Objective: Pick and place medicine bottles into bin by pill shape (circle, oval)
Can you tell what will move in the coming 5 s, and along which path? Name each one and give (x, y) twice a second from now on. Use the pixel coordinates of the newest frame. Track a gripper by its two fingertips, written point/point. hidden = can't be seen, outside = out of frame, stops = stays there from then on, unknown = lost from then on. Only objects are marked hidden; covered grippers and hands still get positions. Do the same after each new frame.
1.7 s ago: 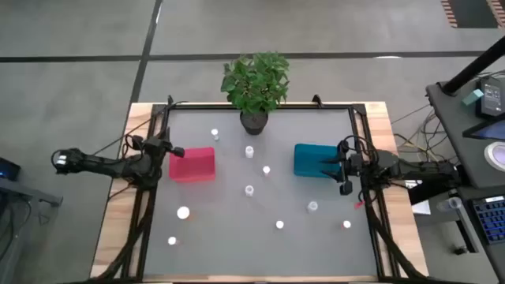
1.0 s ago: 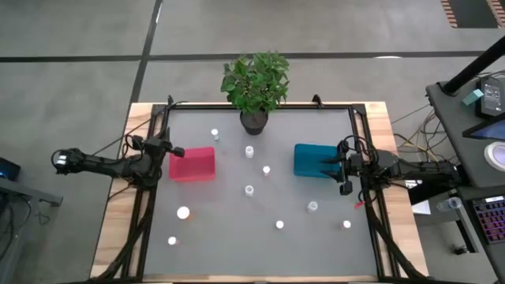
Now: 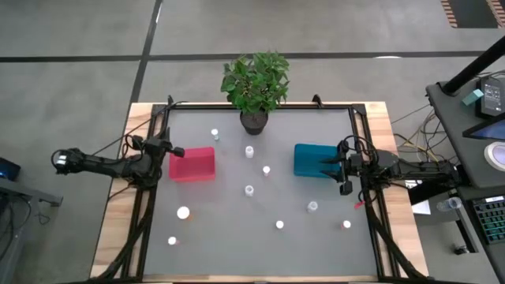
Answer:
robot's left gripper: (168, 128)/(170, 129) (168, 128)/(170, 129) (168, 128)/(170, 129) (168, 128)/(170, 129) (169, 128)/(170, 129) (170, 128)/(171, 127) (177, 129)/(177, 129) (194, 127)/(194, 128) (227, 152)/(228, 153) (246, 178)/(246, 180) (249, 181)/(251, 189)
robot's right gripper: (318, 172)/(317, 165) (318, 172)/(317, 165) (318, 172)/(317, 165) (318, 171)/(317, 164) (319, 168)/(319, 160) (322, 163)/(322, 156) (324, 162)/(323, 154) (324, 157)/(325, 149) stops

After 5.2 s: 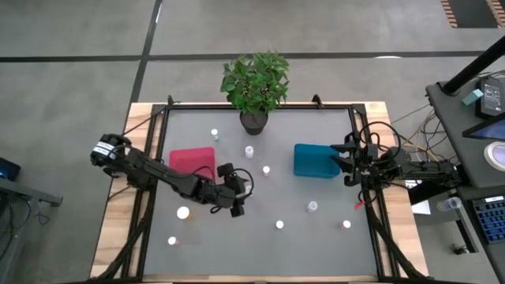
white medicine bottle: (249, 191) (249, 191) (249, 191) (253, 190) (260, 188) (268, 185) (268, 185) (268, 185) (269, 185) (269, 185) (285, 173)
robot's left gripper: (248, 181)/(251, 193) (248, 182)/(251, 195) (249, 183)/(251, 195) (250, 186)/(251, 191) (265, 180)/(267, 187) (268, 179)/(270, 186) (269, 179)/(271, 186) (270, 179)/(272, 186) (272, 180)/(274, 188) (272, 181)/(274, 190) (266, 173)/(267, 189)
robot's right gripper: (324, 157)/(325, 149) (324, 157)/(324, 149) (324, 157)/(324, 149) (323, 157)/(324, 149) (313, 163)/(314, 155) (298, 180)/(298, 172) (286, 188)/(285, 181) (274, 194)/(272, 183) (271, 192)/(269, 181) (270, 191)/(269, 183) (276, 176)/(277, 168)

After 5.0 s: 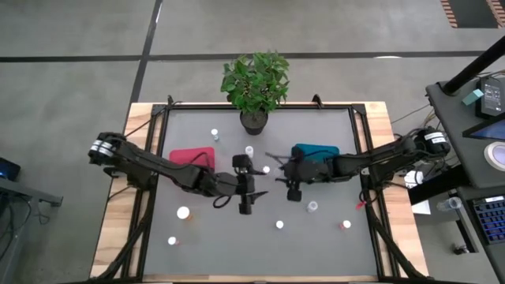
white medicine bottle: (285, 173) (301, 159) (311, 151) (308, 152) (306, 153) (304, 154) (302, 155) (300, 155) (299, 155) hidden hidden
robot's left gripper: (266, 173)/(267, 189) (254, 172)/(255, 188) stops
robot's right gripper: (276, 176)/(277, 168) (297, 158)/(301, 152) (305, 155)/(311, 151) (303, 155)/(308, 152) (300, 157)/(305, 153) (299, 158)/(306, 153) (299, 157)/(306, 151) (304, 158)/(311, 153) (302, 159)/(308, 154) stops

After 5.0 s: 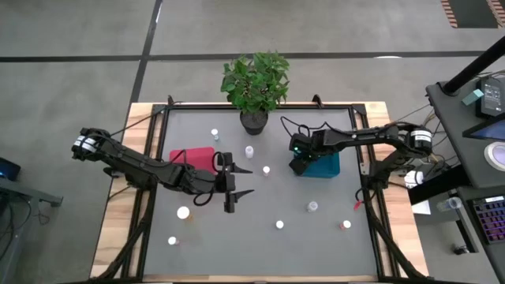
white medicine bottle: hidden (308, 158) (306, 159) hidden hidden hidden (287, 159) (284, 160) (278, 161) (278, 163) (279, 165)
robot's left gripper: (252, 172)/(254, 188) (253, 172)/(255, 188) (254, 171)/(255, 187) (254, 171)/(255, 187) (254, 171)/(255, 187) (263, 171)/(266, 187) (275, 158)/(279, 173) (279, 159)/(283, 173) (279, 160)/(283, 173) (280, 165)/(282, 173) (280, 166)/(282, 173)
robot's right gripper: (301, 158)/(305, 155) (310, 156)/(313, 154) (309, 162)/(316, 155) (310, 162)/(314, 157) (310, 157)/(314, 153) (291, 159)/(293, 153) (288, 162)/(289, 155) (277, 167)/(278, 160) (274, 168)/(276, 160) (275, 171)/(276, 164) (275, 172)/(276, 163)

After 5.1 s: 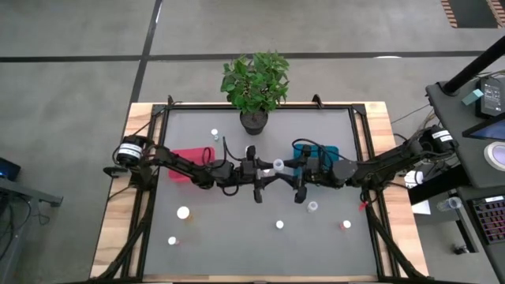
white medicine bottle: (279, 166) (278, 166) (279, 170) (279, 169) (279, 168) (286, 164) (300, 158) (308, 152) (307, 152) (304, 152) (302, 153)
robot's right gripper: (275, 173)/(277, 163) (277, 173)/(279, 162) (278, 175)/(280, 163) (276, 173)/(278, 163) (276, 172)/(278, 164) (281, 168)/(283, 161) (297, 159)/(301, 153) (304, 152)/(308, 148) (304, 152)/(308, 149) (300, 152)/(305, 148) (297, 153)/(303, 148)

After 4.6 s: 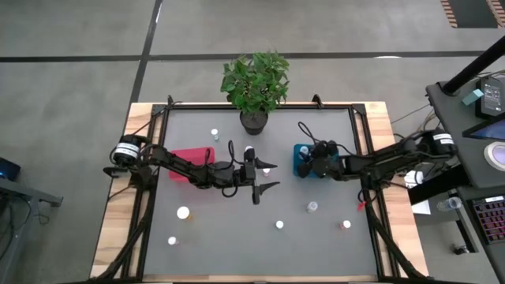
robot's left gripper: (277, 167)/(279, 181) (277, 167)/(279, 181) (277, 167)/(279, 181) (277, 167)/(279, 181) (268, 167)/(273, 179) (267, 160)/(271, 172) (267, 160)/(271, 172) (267, 163)/(270, 174) (267, 164)/(269, 171) (269, 167)/(270, 172) (246, 165)/(248, 170)
robot's right gripper: (299, 152)/(304, 148) (296, 153)/(303, 148) (295, 151)/(302, 146) (296, 169)/(297, 159) (301, 174)/(301, 162) stops

